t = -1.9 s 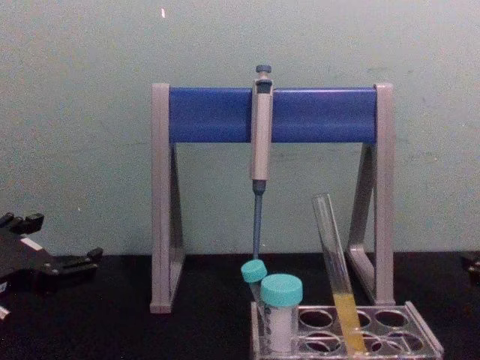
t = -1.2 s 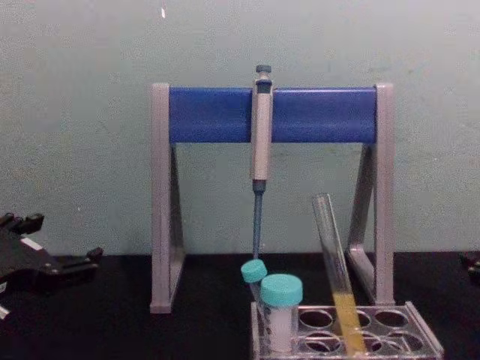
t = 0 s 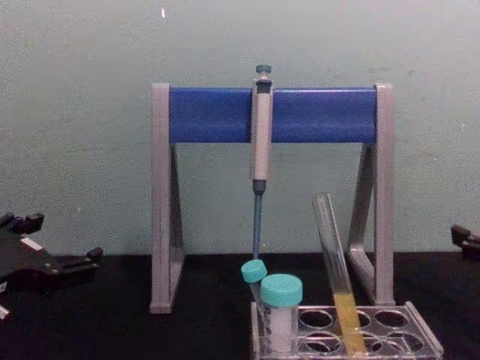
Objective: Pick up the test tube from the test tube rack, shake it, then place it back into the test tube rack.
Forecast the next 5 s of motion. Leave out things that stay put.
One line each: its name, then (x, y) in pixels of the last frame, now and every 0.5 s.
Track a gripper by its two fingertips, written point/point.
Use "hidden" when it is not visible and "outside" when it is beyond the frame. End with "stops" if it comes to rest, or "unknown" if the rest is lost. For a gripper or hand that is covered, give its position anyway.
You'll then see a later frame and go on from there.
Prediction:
robot's right gripper: (460, 235)/outside (408, 202)/(459, 169) (350, 215)/(394, 182) (320, 234)/(359, 202) (309, 248)/(348, 219) (305, 253)/(343, 224) (305, 254)/(343, 225) (307, 251)/(340, 226) (317, 243)/(332, 232) (321, 241)/(331, 234) (320, 238)/(329, 231)

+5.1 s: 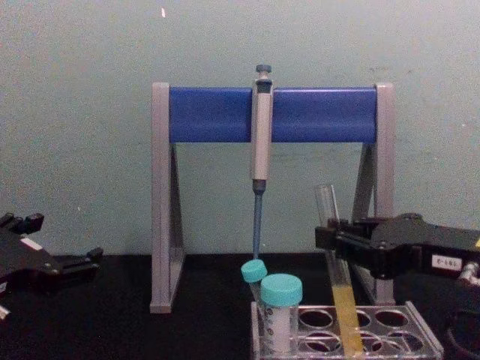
glass test tube with yellow liquid: (340, 274) (361, 230) (382, 186) (389, 182) (360, 177) (365, 201) (425, 195) (405, 157) (370, 150) (372, 168) (422, 182)
robot's right gripper: (320, 234)/(329, 227) (335, 180)/(345, 174) (369, 141)/(380, 136) (381, 140)/(392, 135) (353, 130)/(364, 126) (355, 146)/(362, 143) (407, 148)/(416, 142) (397, 113)/(408, 108) (361, 98)/(371, 96) (362, 110)/(368, 107) (403, 136)/(411, 128)

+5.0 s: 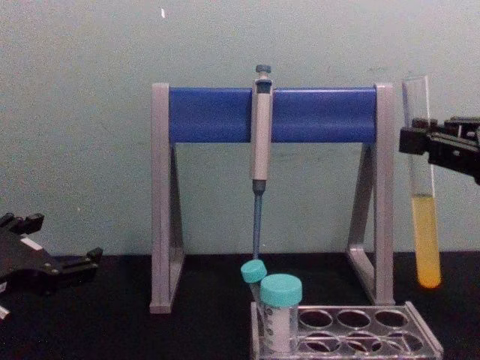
glass test tube with yellow liquid: (422, 182) (401, 154) (397, 167) (392, 180) (409, 170) (383, 155) (375, 170) (367, 199) (359, 229) (354, 247) (347, 265)
robot's right gripper: (403, 136)/(411, 128) (388, 111)/(399, 104) (350, 98)/(359, 95) (366, 122)/(373, 118) (393, 126)/(402, 119) (374, 107)/(384, 103) (367, 119)/(375, 115) (361, 153)/(369, 149) (350, 181)/(358, 176) (343, 200)/(350, 195) (333, 218)/(341, 214)

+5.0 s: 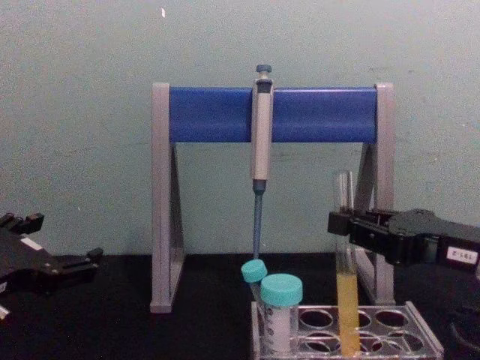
glass test tube with yellow liquid: (347, 265) (345, 273) (346, 277) stops
robot's right gripper: (333, 218)/(341, 214) (330, 229)/(338, 224) (328, 236)/(336, 230) (329, 237)/(337, 232) (327, 237)/(337, 230) (317, 242)/(343, 225) (315, 245)/(347, 224) (325, 217)/(360, 195) (380, 172)/(428, 153) (426, 252)/outside (429, 274)/outside

